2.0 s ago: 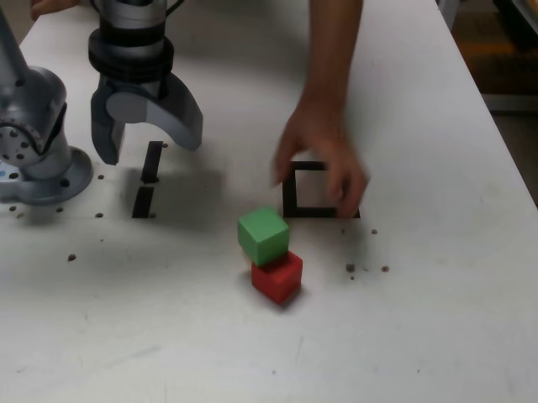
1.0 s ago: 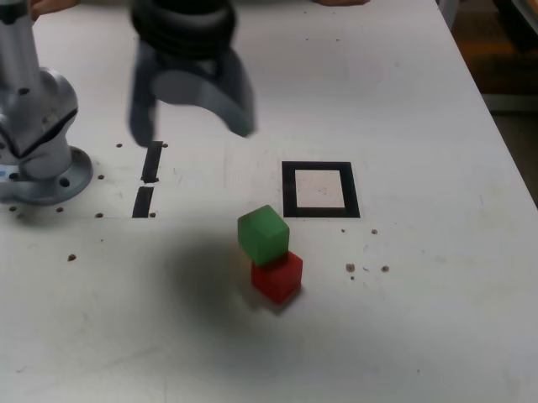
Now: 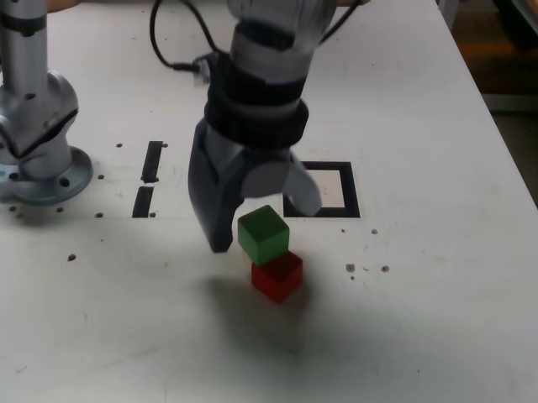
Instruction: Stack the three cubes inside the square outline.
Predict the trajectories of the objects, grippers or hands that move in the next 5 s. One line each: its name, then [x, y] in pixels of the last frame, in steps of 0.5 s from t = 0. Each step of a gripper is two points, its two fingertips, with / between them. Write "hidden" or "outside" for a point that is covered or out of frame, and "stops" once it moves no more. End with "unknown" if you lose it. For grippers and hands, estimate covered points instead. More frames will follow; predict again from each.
green cube: [263, 236] [263, 238] [282, 221] [350, 235] [418, 249] [427, 273] [413, 274] stops
red cube: [277, 275] [277, 275] [277, 275] [270, 279] [264, 283] [263, 284] [263, 284] [263, 284] [263, 284] [262, 281] [262, 278]
gripper: [292, 224]/[220, 234] [261, 254]/[232, 259] [279, 232]/[261, 236] [313, 231]/[295, 230] [431, 260]/[410, 261] [455, 273]/[401, 271] [461, 285]/[385, 279] [374, 215]/[292, 218] [280, 224]/[205, 239] [297, 268]/[222, 279] [281, 299]/[232, 306]

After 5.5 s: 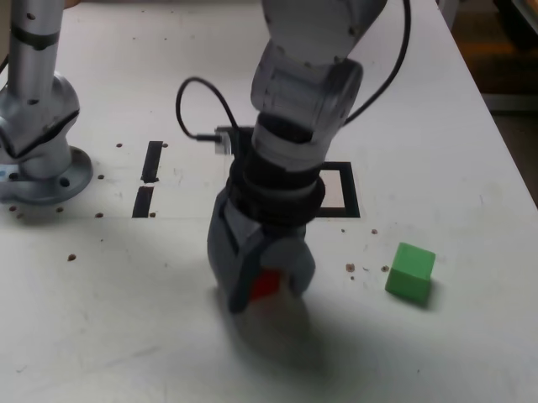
red cube: [261, 275] [283, 168] [311, 114] [324, 151] [323, 168] [318, 176] stops
gripper: [253, 291]/[240, 293] [282, 160]/[267, 161] [305, 130]/[292, 130] [317, 162]/[305, 160] [315, 183]/[304, 181] [314, 192]/[299, 190] [358, 199]/[290, 186] [323, 140]/[239, 133] [307, 218]/[225, 225] [295, 240]/[227, 247] [270, 246]/[230, 251]

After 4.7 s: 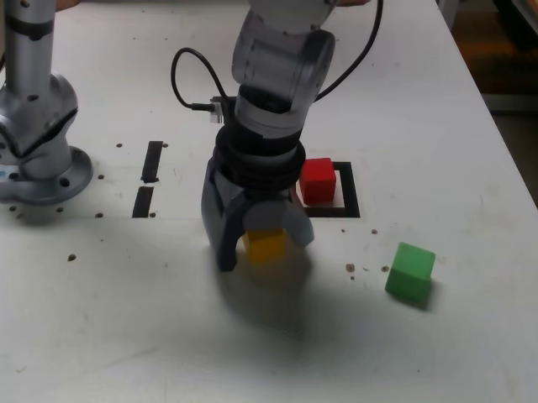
yellow cube: [262, 237] [251, 240] [254, 154] [280, 148] [307, 142] [316, 147] [321, 155] stops
gripper: [288, 247]/[231, 254] [254, 246]/[235, 248] [249, 164]/[240, 165] [312, 128]/[304, 128] [301, 148]/[294, 149] [309, 161]/[300, 161] [322, 166]/[302, 166] [331, 167]/[301, 166] [361, 169]/[296, 166] [360, 127]/[281, 123] [480, 207]/[377, 195]

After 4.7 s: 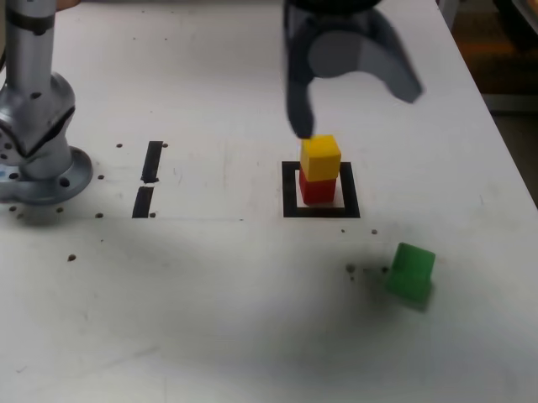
green cube: [410, 273] [410, 273] [410, 273] [403, 267] [393, 219] [355, 168] [317, 117] [323, 123] [325, 131] stops
gripper: [409, 121]/[314, 121] [477, 255]/[380, 233] [433, 291]/[367, 263] [406, 288]/[383, 279] [393, 224]/[382, 221] [323, 100]/[314, 100] [309, 129]/[300, 129] [314, 134]/[306, 134] [317, 142]/[308, 141] [333, 151]/[306, 150] [375, 143]/[297, 138]

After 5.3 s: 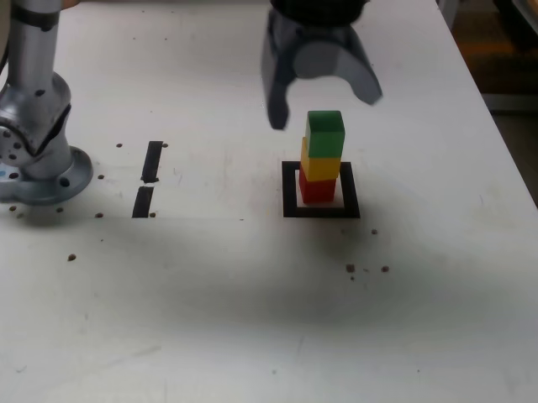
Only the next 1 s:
gripper: [361, 115]/[280, 111] [256, 66]/[170, 59] [218, 116]/[138, 114]

